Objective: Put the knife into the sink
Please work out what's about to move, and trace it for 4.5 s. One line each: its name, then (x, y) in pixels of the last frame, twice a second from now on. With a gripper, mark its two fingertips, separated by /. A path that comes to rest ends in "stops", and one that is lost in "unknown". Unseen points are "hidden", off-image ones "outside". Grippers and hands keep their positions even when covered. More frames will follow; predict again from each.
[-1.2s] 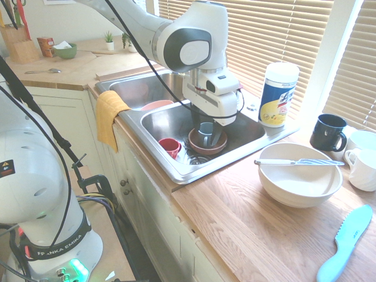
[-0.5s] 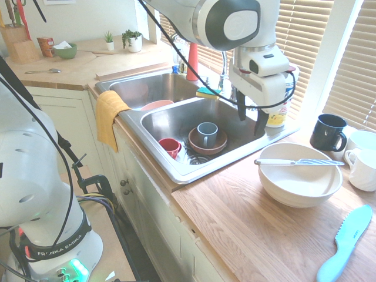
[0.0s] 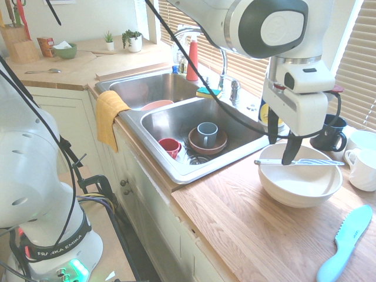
silver table knife: (299, 162) (299, 162) (299, 162) (299, 163) (300, 157) (274, 113) (236, 110) (210, 130) (210, 142) (209, 154)
gripper: (287, 160)/(273, 141) (281, 178)/(268, 157) (284, 177)/(272, 159) (282, 176)/(274, 165) (278, 169)/(277, 167) (261, 113)/(259, 111) (214, 116)/(212, 114) (199, 144)/(198, 143) (209, 161)/(207, 159) (210, 164)/(208, 162)

